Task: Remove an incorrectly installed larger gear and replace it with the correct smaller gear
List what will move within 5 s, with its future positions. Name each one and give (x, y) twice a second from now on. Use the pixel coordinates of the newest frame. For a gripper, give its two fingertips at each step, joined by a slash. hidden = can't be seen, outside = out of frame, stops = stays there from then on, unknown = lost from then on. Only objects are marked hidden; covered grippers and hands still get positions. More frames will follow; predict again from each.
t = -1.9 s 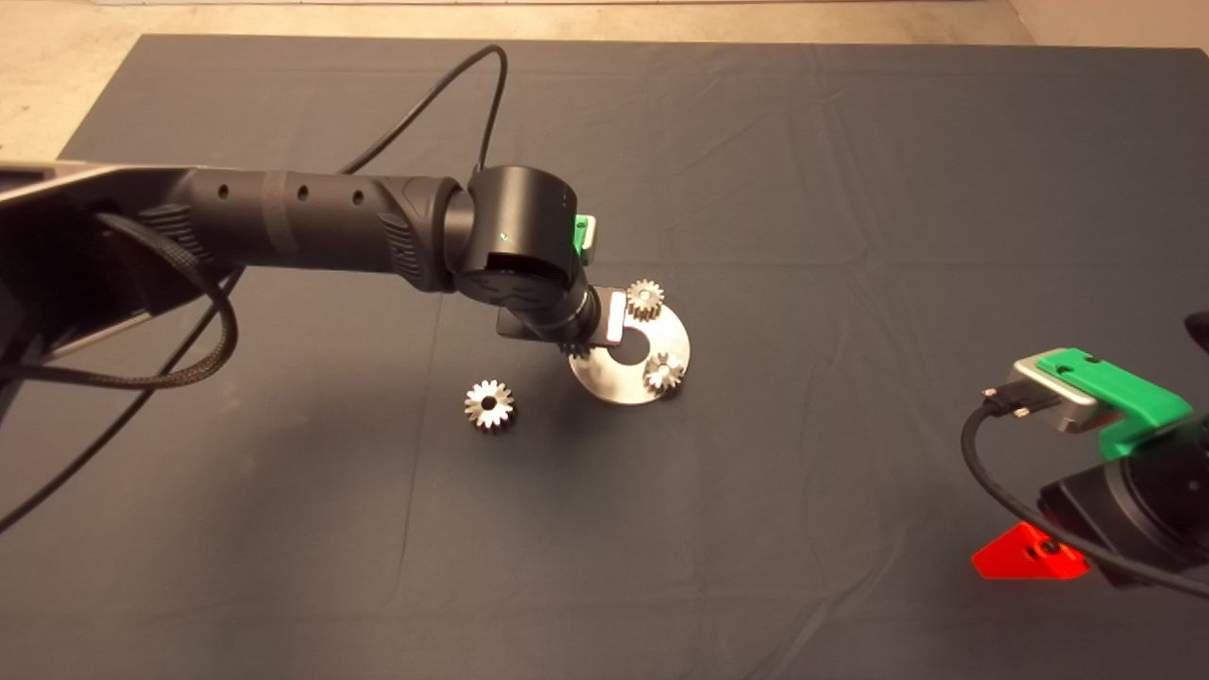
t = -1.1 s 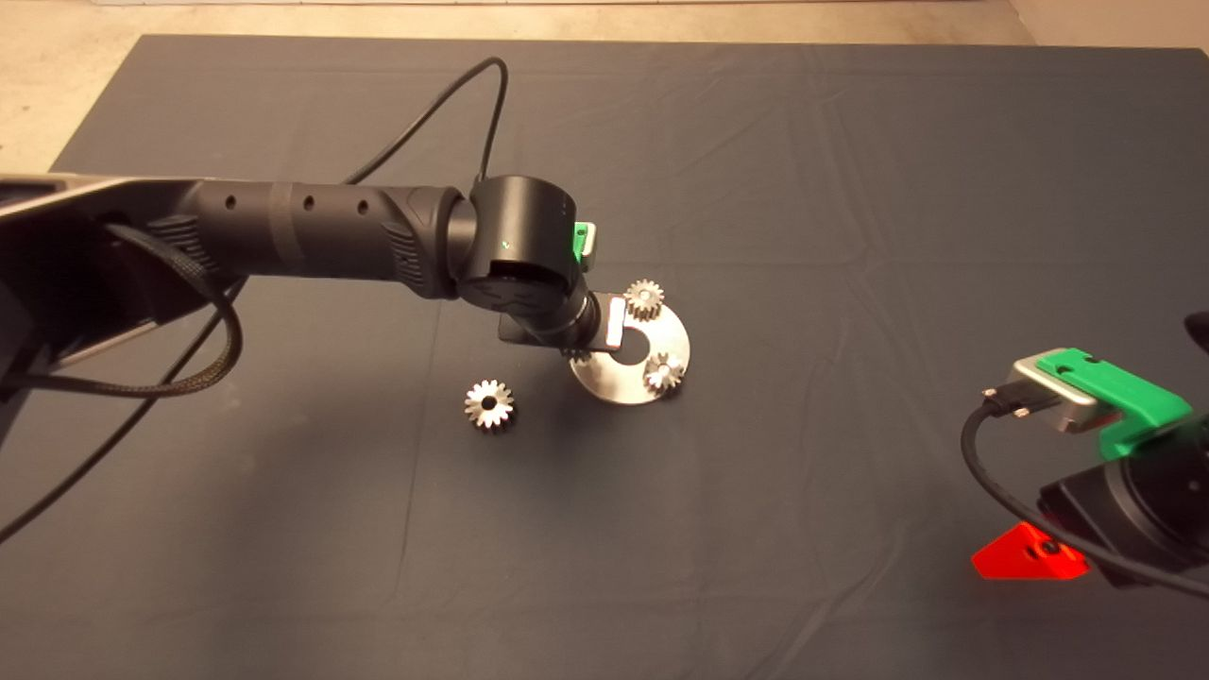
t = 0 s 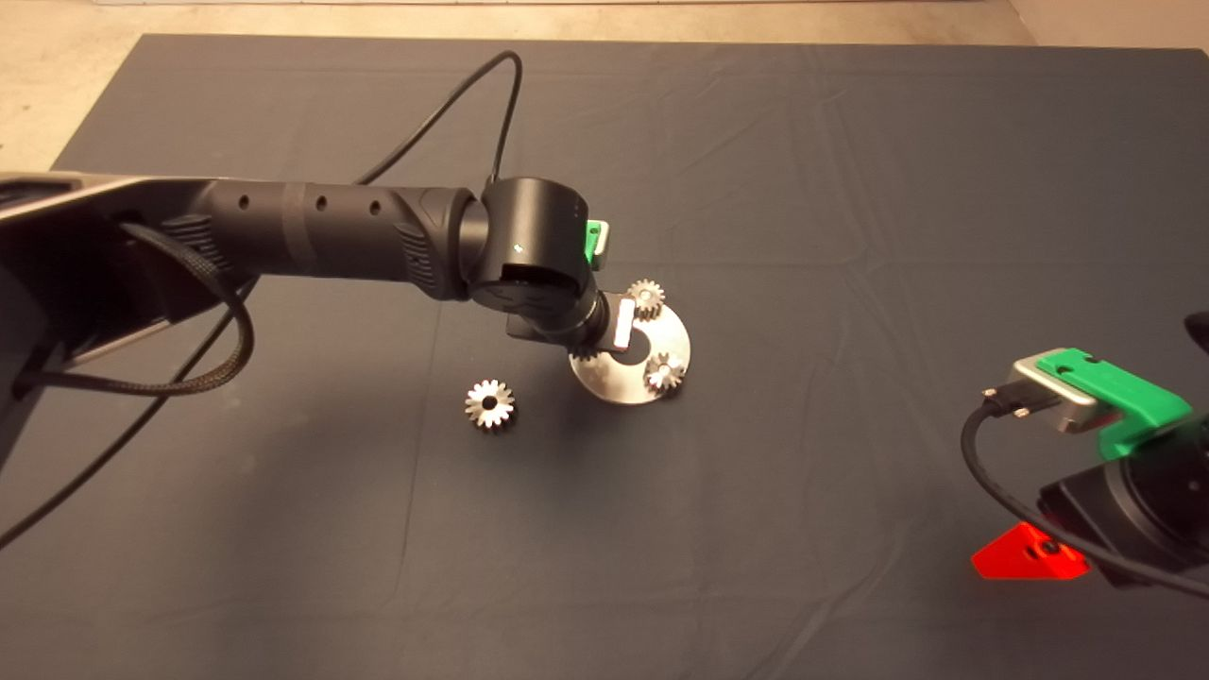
small silver gear: (584, 344) (577, 342) (558, 339) (565, 342) (571, 341) stops

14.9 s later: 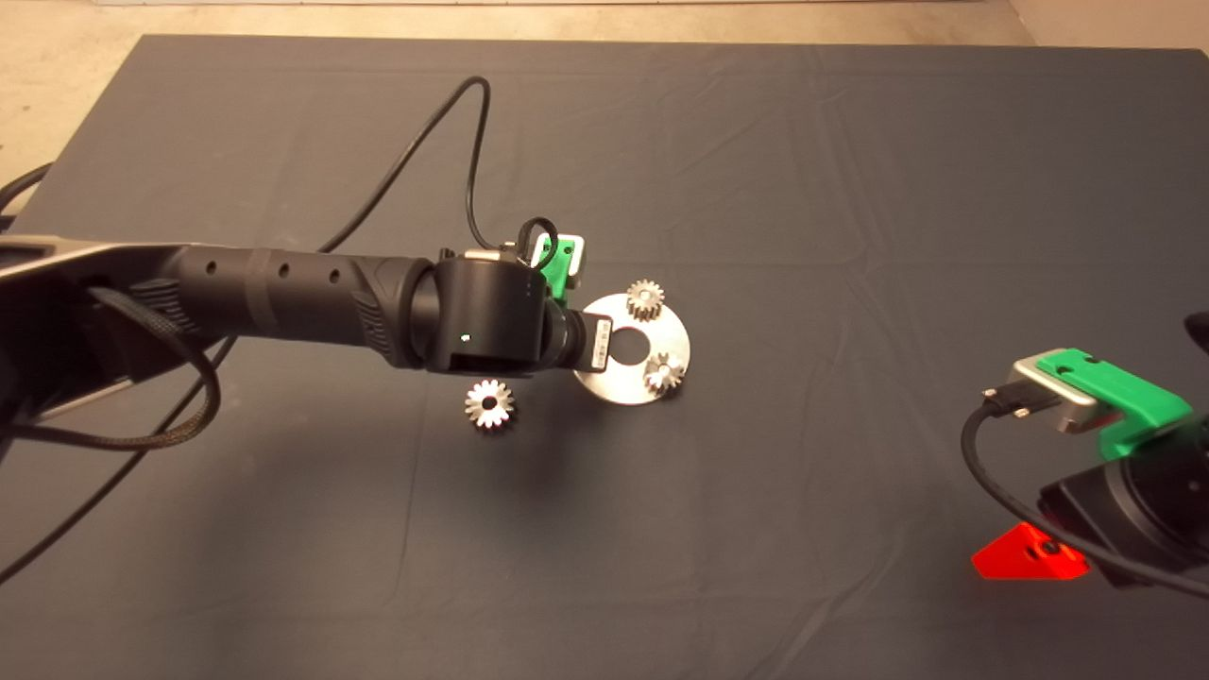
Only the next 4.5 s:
robot's left gripper: (557, 341)/(584, 343) (560, 340)/(587, 342) (560, 339)/(587, 342) (560, 339)/(587, 342) (571, 340)/(598, 343) (569, 338)/(596, 340) (568, 340)/(595, 342) (566, 341)/(597, 343) (565, 344)/(604, 348) (521, 397)/(574, 408)

